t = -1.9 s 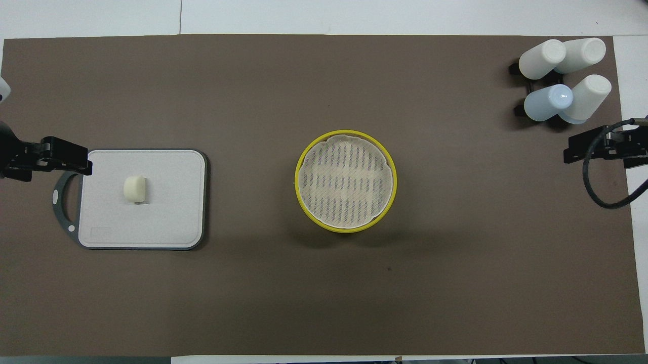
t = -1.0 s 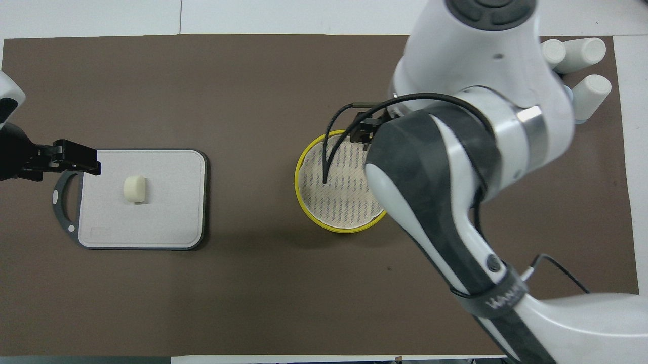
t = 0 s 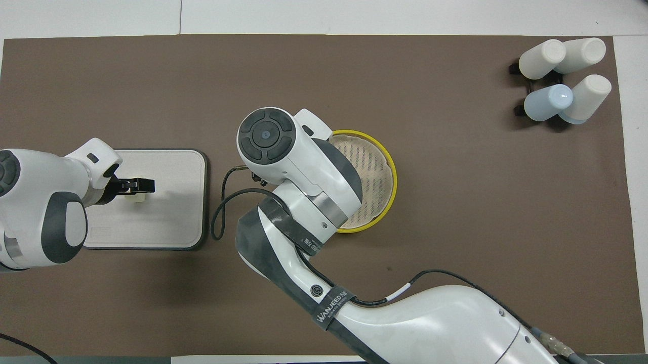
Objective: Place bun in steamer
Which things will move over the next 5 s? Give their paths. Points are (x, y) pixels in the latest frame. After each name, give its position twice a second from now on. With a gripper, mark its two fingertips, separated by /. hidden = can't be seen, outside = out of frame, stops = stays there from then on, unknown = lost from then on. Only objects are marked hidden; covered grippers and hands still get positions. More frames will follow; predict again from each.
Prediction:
small white bun: (135, 189) (135, 189) (132, 187) (133, 175) (141, 158) hidden hidden hidden (338, 190) hidden hidden
yellow-rimmed woven steamer lid: (346, 181) (346, 181) (348, 181) (387, 167) (488, 132) (546, 119) (544, 120) (542, 120) (521, 119) (399, 150) (348, 163)
robot's left gripper: (150, 187)/(114, 191) (151, 187)/(122, 189) (144, 187)/(131, 188) (125, 168)/(111, 169) (208, 155)/(192, 161) (332, 178)/(319, 184) (345, 186)/(333, 191) (347, 182)/(323, 192) (291, 159)/(252, 177) (169, 156)/(119, 168) (114, 170)/(59, 176)
robot's right gripper: (315, 176)/(276, 179) (310, 185)/(288, 187) (301, 188)/(296, 188) (328, 176)/(324, 177) (441, 143)/(437, 144) (493, 142)/(489, 143) (488, 144)/(485, 145) (488, 144)/(485, 145) (471, 139)/(468, 140) (314, 176)/(310, 176) (300, 168)/(296, 168)

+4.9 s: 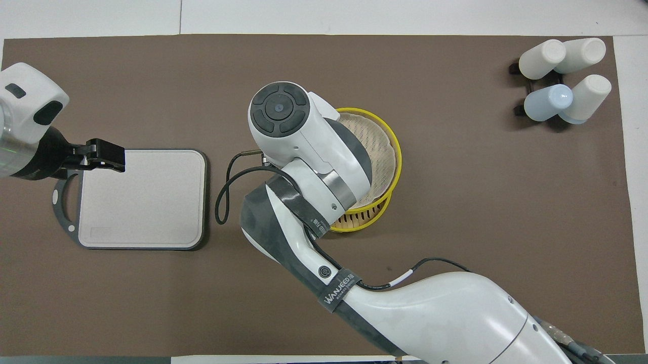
yellow-rimmed woven steamer lid: (348, 161) (347, 173) (347, 178) stops
robot's left gripper: (117, 166)/(63, 173) (108, 177)/(53, 182) (109, 177)/(55, 182) (107, 175)/(52, 181) stops
robot's right gripper: (300, 166)/(297, 167) (300, 180)/(296, 181) (299, 186)/(296, 186) (300, 187)/(296, 188) (307, 193)/(280, 195) (334, 173)/(295, 173) (462, 146)/(414, 142) (555, 167)/(499, 162) (565, 192)/(510, 188) (577, 170)/(525, 169) (578, 165)/(525, 164)

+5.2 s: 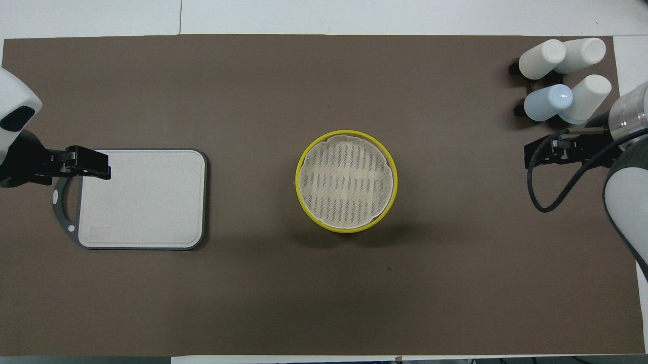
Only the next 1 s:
robot's right gripper: (581, 164)/(528, 163) (602, 162)/(547, 159) (613, 162)/(558, 157)

